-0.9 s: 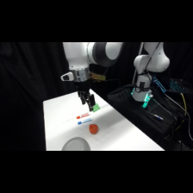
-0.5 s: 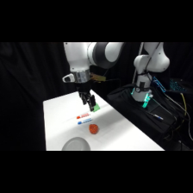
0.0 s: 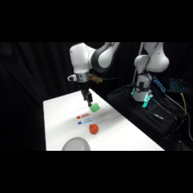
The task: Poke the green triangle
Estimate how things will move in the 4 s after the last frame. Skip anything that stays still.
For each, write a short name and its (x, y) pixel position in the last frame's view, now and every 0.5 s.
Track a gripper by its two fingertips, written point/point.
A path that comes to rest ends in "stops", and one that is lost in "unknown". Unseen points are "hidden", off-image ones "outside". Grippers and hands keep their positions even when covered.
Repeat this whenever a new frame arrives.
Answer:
gripper: (85, 100)/(89, 105) (88, 95)/(91, 100) (94, 96)/(94, 97) (94, 99)/(94, 100) (92, 103)/(92, 104) (89, 105)/(89, 105) (89, 104)/(89, 104) (89, 97)/(89, 97) (89, 85)/(89, 86)

